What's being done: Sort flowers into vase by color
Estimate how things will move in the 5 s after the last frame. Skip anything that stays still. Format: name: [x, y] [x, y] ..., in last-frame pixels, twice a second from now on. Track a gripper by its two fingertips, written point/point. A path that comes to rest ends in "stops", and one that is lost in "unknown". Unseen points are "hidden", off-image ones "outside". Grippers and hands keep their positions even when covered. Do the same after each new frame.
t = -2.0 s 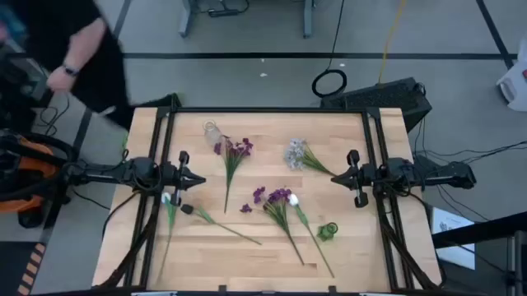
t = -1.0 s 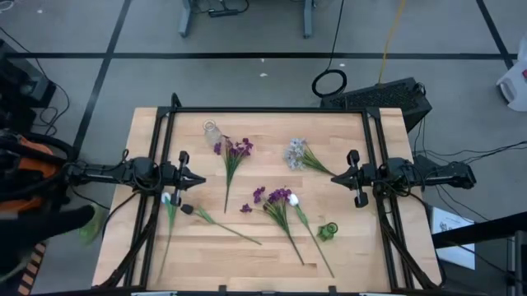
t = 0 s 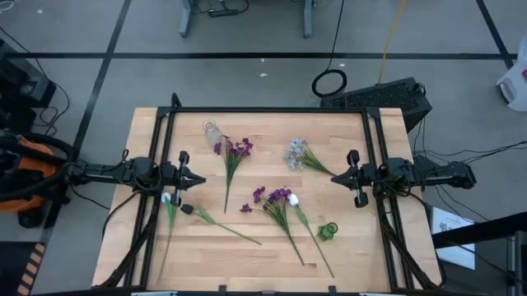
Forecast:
robot's left gripper: [206, 181]/[206, 182] [206, 181]/[206, 182] [206, 181]/[206, 182] [206, 181]/[206, 182] [206, 181]/[206, 182] [206, 181]/[206, 182] [206, 181]/[206, 182] [206, 180]/[206, 182] [206, 176]/[206, 177] [202, 173]/[202, 174] [217, 174]/[216, 175]
robot's right gripper: [331, 180]/[331, 180] [331, 180]/[331, 180] [331, 180]/[331, 180] [331, 179]/[331, 179] [335, 175]/[335, 175] [340, 161]/[340, 161] [332, 150]/[332, 150] [316, 159]/[316, 159] [306, 171]/[306, 171] [304, 176]/[304, 176] [306, 183]/[306, 183]

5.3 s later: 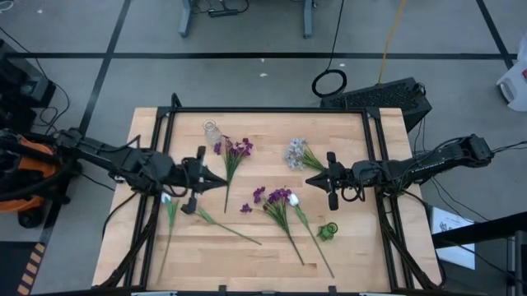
robot's left gripper: [229, 183]/[229, 184] [240, 209]/[240, 210] [241, 220]/[241, 221] [233, 212]/[233, 213] [225, 214]/[226, 215] [230, 196]/[231, 197] [231, 189]/[232, 190] [234, 191]/[234, 192] [238, 197]/[239, 198] stops
robot's right gripper: [306, 181]/[306, 181] [303, 188]/[303, 188] [298, 193]/[298, 193] [297, 193]/[297, 193] [299, 189]/[299, 189] [320, 172]/[321, 171] [319, 169]/[323, 161] [316, 172]/[321, 157] [315, 171]/[319, 155] [314, 172]/[319, 157] [314, 171]/[318, 162]

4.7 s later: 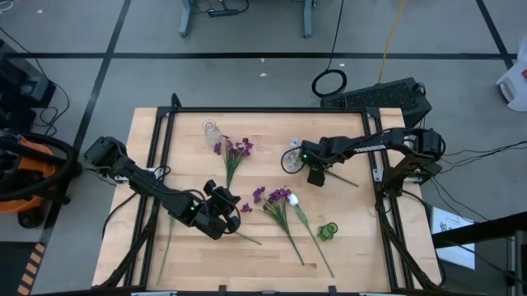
light blue flower bunch: [310, 160] [310, 163] [308, 162] [290, 157] [274, 163] [266, 174] [264, 177] [263, 178] [261, 179] [234, 168] [207, 156]
robot's left gripper: [240, 198]/[241, 199] [241, 198]/[242, 199] [242, 199]/[243, 200] [249, 198]/[250, 199] [258, 193]/[263, 206] [257, 185]/[265, 202] [259, 187]/[266, 205] [259, 190]/[262, 195] [257, 197]/[258, 198] [231, 187]/[231, 188] [205, 180]/[205, 181]
robot's right gripper: [314, 173]/[319, 159] [315, 169]/[317, 164] [314, 167]/[314, 167] [293, 166]/[293, 166] [272, 175]/[272, 175] [259, 185]/[259, 184] [256, 187]/[256, 187] [256, 185]/[256, 184] [255, 192]/[256, 182] [253, 198]/[256, 181] [253, 200]/[256, 183]

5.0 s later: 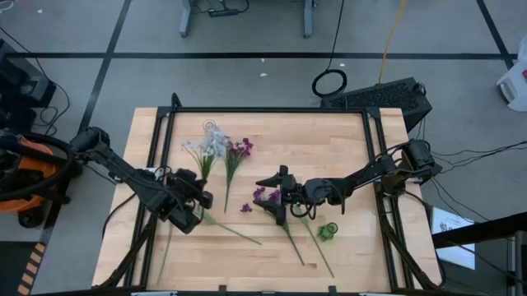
light blue flower bunch: [207, 156] [206, 153] [216, 152] [227, 153] [236, 153] [242, 151] [241, 149] [236, 149] [231, 148] stops
purple flower bunch: [232, 162] [232, 162] [232, 162] [232, 162] [237, 163] [247, 164] [251, 164] stops
robot's left gripper: [205, 180]/[206, 181] [204, 176]/[205, 177] [219, 169]/[219, 169] [223, 165]/[224, 165] [235, 171]/[236, 171] [242, 170]/[243, 170] [222, 163]/[223, 163] [225, 159]/[225, 160] [225, 163]/[231, 165] [232, 169]/[239, 175] [231, 204]/[234, 212]
robot's right gripper: [253, 200]/[256, 183] [254, 202]/[256, 185] [254, 204]/[256, 187] [256, 213]/[257, 195] [256, 213]/[257, 195] [256, 213]/[257, 195] [256, 213]/[257, 194] [256, 213]/[257, 194] [263, 213]/[264, 195] [280, 217]/[285, 201] [278, 215]/[282, 199]

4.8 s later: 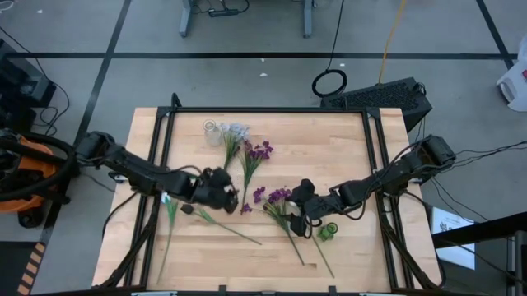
black tulip: [212, 221] [212, 221] [212, 221] [213, 221] [218, 221] [225, 219] [228, 215] [232, 213] [251, 199] [270, 186] [287, 176]
robot's left gripper: [233, 184]/[239, 192] [224, 216]/[225, 223] [218, 221]/[217, 228] [218, 223]/[218, 224] [221, 224]/[221, 225] [234, 218]/[234, 218] [236, 216]/[236, 217] [236, 216]/[236, 216] [240, 216]/[240, 218] [243, 197]/[245, 213] [242, 194]/[247, 208]
robot's right gripper: [279, 216]/[284, 200] [275, 216]/[278, 200] [275, 219]/[279, 202] [275, 219]/[279, 202] [275, 231]/[275, 211] [262, 241]/[262, 221] [253, 228]/[254, 216] [256, 222]/[256, 219] [257, 221]/[257, 220] [276, 209]/[276, 209] [324, 187]/[324, 187]

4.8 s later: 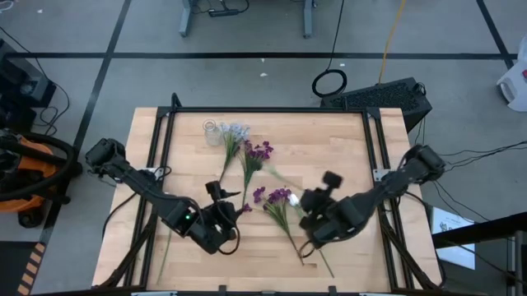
black tulip: [282, 178] [295, 175] [308, 172] [313, 172] [306, 178] stops
purple flower bunch: [277, 215] [277, 215] [277, 215] [277, 215] [277, 215] [277, 215] [278, 215] [281, 207] [276, 203] [274, 206] [276, 198]
robot's left gripper: [241, 192]/[245, 207] [253, 204]/[257, 218] [267, 211]/[268, 226] [264, 214]/[264, 229] [265, 212]/[265, 226] [269, 204]/[266, 217] [268, 202]/[266, 210] [264, 203]/[264, 204] [258, 202]/[257, 203] [257, 204]/[256, 205] [257, 197]/[257, 199]
robot's right gripper: [308, 191]/[308, 191] [337, 188]/[337, 188] [341, 184]/[341, 184] [332, 187]/[332, 187] [326, 192]/[326, 192] [324, 197]/[327, 193] [322, 193]/[326, 187] [308, 190]/[311, 183] [281, 217]/[282, 208] [276, 220]/[280, 206] [275, 211]/[276, 209]

